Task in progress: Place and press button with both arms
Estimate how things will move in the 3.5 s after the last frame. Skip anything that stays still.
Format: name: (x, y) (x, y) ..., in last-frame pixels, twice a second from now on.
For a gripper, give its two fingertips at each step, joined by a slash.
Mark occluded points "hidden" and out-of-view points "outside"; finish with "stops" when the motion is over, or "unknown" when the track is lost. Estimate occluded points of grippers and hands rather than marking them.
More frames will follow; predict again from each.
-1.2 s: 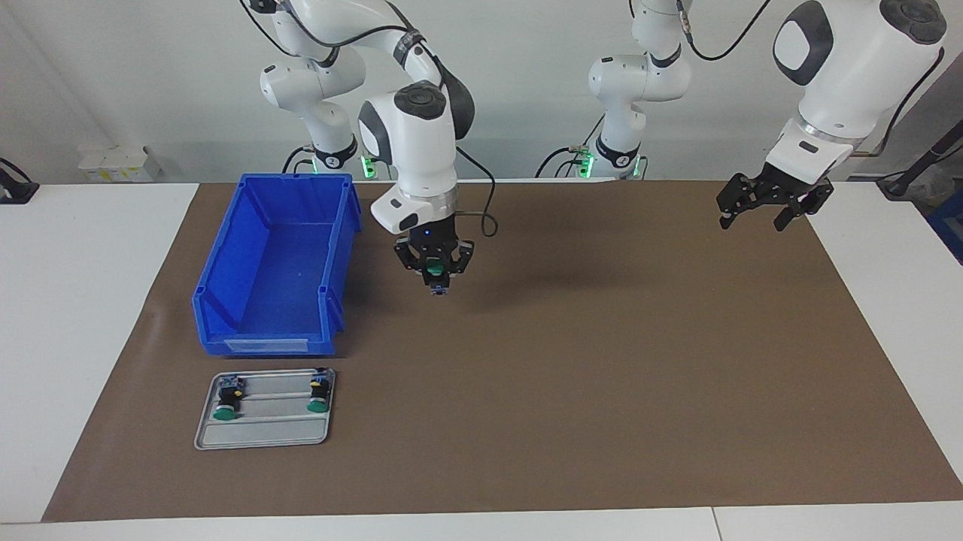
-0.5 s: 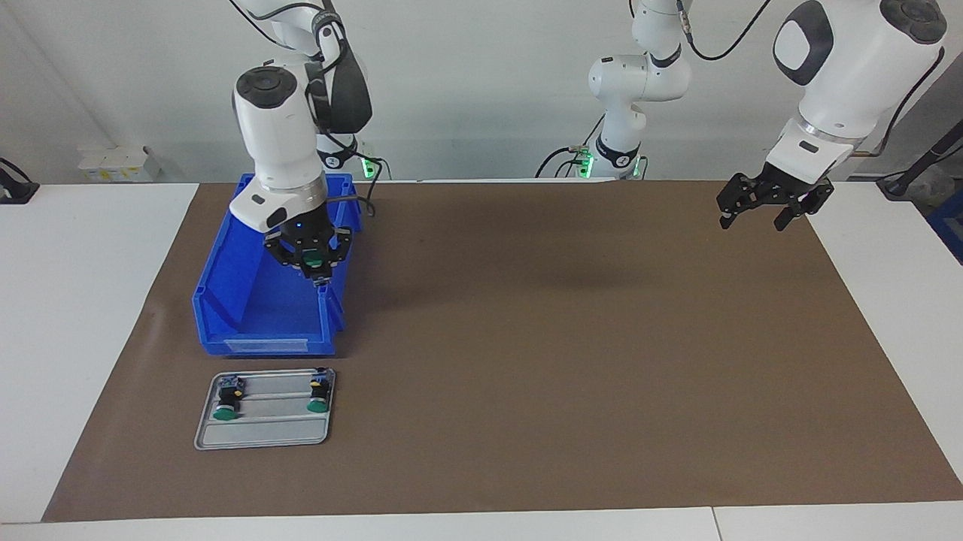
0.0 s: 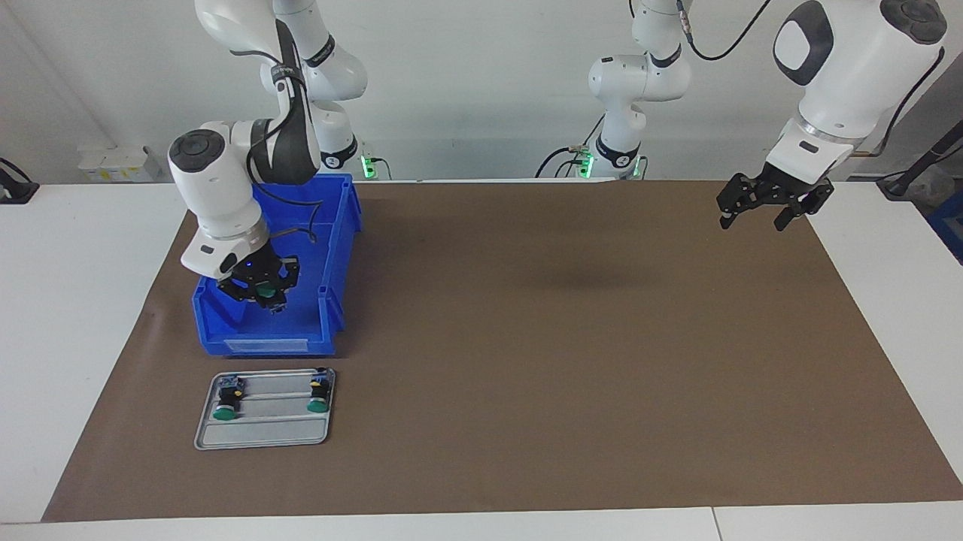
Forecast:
green push button: (271, 299) (278, 313) stops
robot's right gripper: (264, 303)/(283, 299) (275, 327)/(292, 320) (275, 327)/(291, 321) (256, 327)/(300, 312) (232, 295)/(282, 291) (205, 243)/(257, 247) (220, 212)/(272, 220) (225, 210)/(277, 218)

